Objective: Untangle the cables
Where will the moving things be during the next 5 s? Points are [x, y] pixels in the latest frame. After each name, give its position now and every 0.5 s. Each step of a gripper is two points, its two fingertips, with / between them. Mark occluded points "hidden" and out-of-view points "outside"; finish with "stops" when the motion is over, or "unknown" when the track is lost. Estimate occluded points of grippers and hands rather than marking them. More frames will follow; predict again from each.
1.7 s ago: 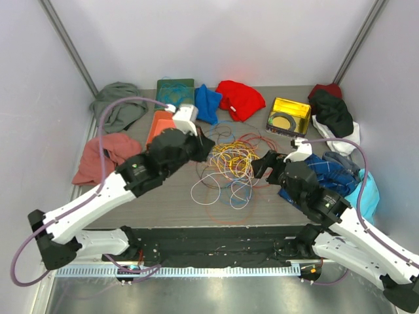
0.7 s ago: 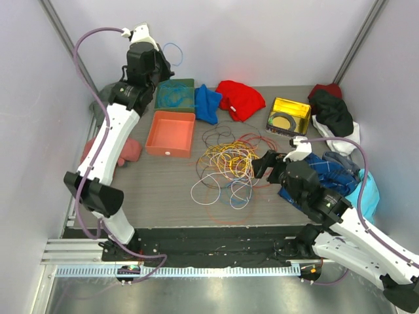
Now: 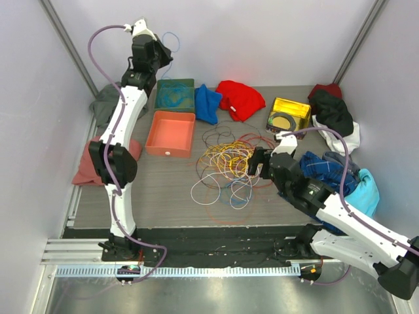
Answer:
blue cable: [170, 56] [170, 51] [169, 43] [172, 56] [177, 79] [178, 91] [177, 96] stops
robot's left gripper: [168, 51]/[169, 51] [170, 49]/[170, 49] [166, 29]/[166, 28] [172, 43]/[172, 43] [177, 72]/[177, 72] [170, 92]/[184, 86] [161, 84]/[179, 76] [194, 151]/[212, 149] [198, 179]/[216, 181] [221, 199]/[234, 201] [227, 198]/[239, 199]
robot's right gripper: [249, 160]/[271, 160] [249, 157]/[271, 157] [249, 156]/[271, 156] [250, 155]/[272, 155] [249, 156]/[271, 156] [250, 155]/[272, 155] [251, 153]/[273, 154] [249, 155]/[271, 156] [245, 175]/[264, 177] [246, 173]/[265, 176] [251, 176]/[269, 179]

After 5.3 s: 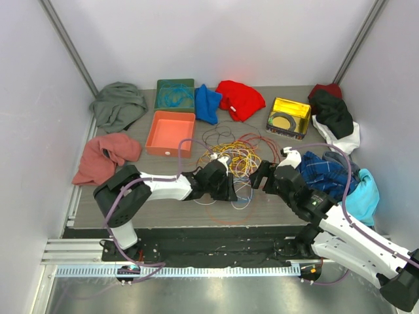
blue cable: [238, 190] [239, 190] [239, 188] [236, 179] [232, 170] [227, 164] [222, 162] [222, 161] [225, 157] [227, 146] [226, 145]
robot's left gripper: [231, 198]/[237, 199] [227, 197]/[228, 197] [224, 192]/[236, 194] [232, 189]/[237, 190] [226, 187]/[226, 187] [213, 155]/[213, 155] [208, 156]/[208, 156] [207, 157]/[208, 157] [200, 159]/[212, 162] [184, 151]/[208, 154] [193, 146]/[217, 150]
robot's right gripper: [251, 176]/[270, 179] [251, 176]/[270, 179] [251, 177]/[270, 180] [251, 177]/[270, 180] [251, 177]/[270, 180] [249, 176]/[268, 179] [242, 161]/[259, 163] [231, 152]/[246, 152] [236, 145]/[236, 145] [241, 126]/[241, 126] [238, 133]/[239, 133]

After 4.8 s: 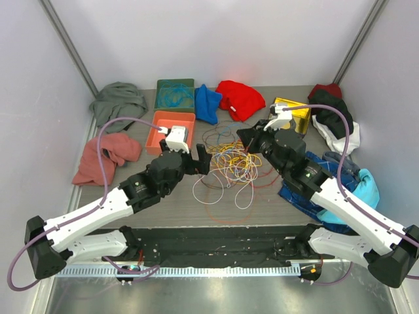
blue cable: [227, 144] [224, 145] [200, 122] [185, 80] [178, 75] [176, 89] [177, 95] hidden [177, 95] stops
robot's left gripper: [187, 150]/[211, 154] [199, 145]/[222, 149] [195, 127]/[196, 127] [181, 69]/[181, 69] [170, 68]/[170, 68] [174, 82]/[174, 82] [162, 91]/[179, 84] [186, 97]/[209, 92] [202, 178]/[222, 180] [205, 177]/[224, 178] [204, 170]/[219, 171]
robot's right gripper: [240, 131]/[240, 131] [238, 133]/[238, 133] [235, 136]/[254, 136] [242, 143]/[261, 143] [250, 148]/[269, 149] [248, 149]/[267, 150] [248, 149]/[267, 149] [247, 154]/[270, 157] [249, 165]/[271, 169] [252, 168]/[273, 173] [253, 171]/[274, 175]

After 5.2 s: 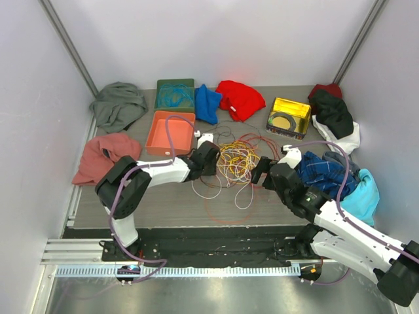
white cable: [225, 180] [225, 178] [224, 164] [221, 150] [222, 150] [221, 146] [230, 134] [253, 126] [248, 124] [257, 124] [260, 127]
robot's left gripper: [207, 169]/[214, 169] [209, 159]/[210, 159] [198, 95]/[198, 95] [199, 56]/[199, 57] [201, 56]/[201, 56] [192, 70]/[192, 70] [184, 127]/[187, 127] [179, 144]/[200, 145] [211, 147]/[228, 156] [230, 136]/[247, 148] [242, 137]/[242, 137]
robot's right gripper: [253, 171]/[274, 175] [254, 170]/[275, 174] [247, 168]/[268, 170] [232, 161]/[252, 158] [228, 159]/[250, 154] [227, 147]/[231, 146] [243, 96]/[243, 96] [242, 82]/[242, 82] [238, 76]/[238, 76] [234, 81]/[235, 81] [246, 92]/[255, 91]

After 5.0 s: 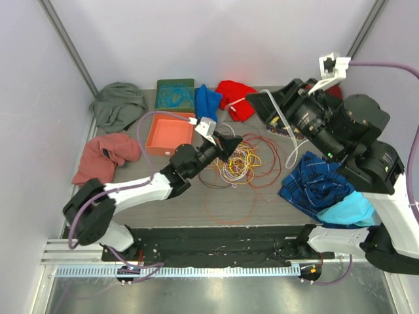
white cable: [261, 128] [216, 112] [218, 128] [226, 148] [225, 147] [231, 138] [235, 136] [237, 134] [240, 137] stops
robot's left gripper: [240, 136]/[240, 136] [207, 50]/[208, 50] [222, 75]/[222, 75] [226, 83]/[226, 83] [228, 96]/[228, 96] [221, 112]/[221, 112] [229, 140]/[229, 141] [231, 144]/[238, 154] [230, 136]/[241, 147] [225, 133]/[239, 144] [238, 144]/[238, 145]
robot's right gripper: [247, 95]/[258, 94] [244, 133]/[268, 131] [235, 142]/[255, 137] [223, 135]/[242, 129] [216, 130]/[217, 129] [247, 111]/[247, 111] [246, 108]/[246, 108] [246, 101]/[246, 101] [239, 104]/[239, 104] stops

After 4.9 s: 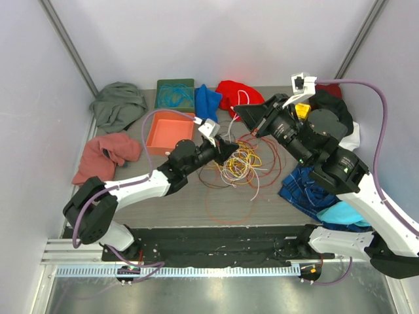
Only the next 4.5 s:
white cable: [242, 138] [242, 133] [220, 145] [188, 131] [177, 127] [176, 127] [179, 128] [178, 132] [175, 135] [175, 136]
robot's left gripper: [238, 145]/[238, 145] [235, 136]/[235, 136] [207, 142]/[207, 142] [172, 112]/[173, 112] [163, 98]/[164, 98] [155, 109]/[156, 109] [168, 127]/[168, 127] [174, 139]/[175, 139] [158, 140]/[175, 140] [144, 119]/[168, 114]
robot's right gripper: [236, 107]/[237, 107] [243, 114]/[264, 114] [248, 129]/[271, 130] [254, 145]/[276, 145] [253, 149]/[275, 149] [253, 151]/[274, 151] [253, 153]/[274, 154] [253, 153]/[274, 154] [254, 154]/[275, 154] [250, 155]/[271, 155]

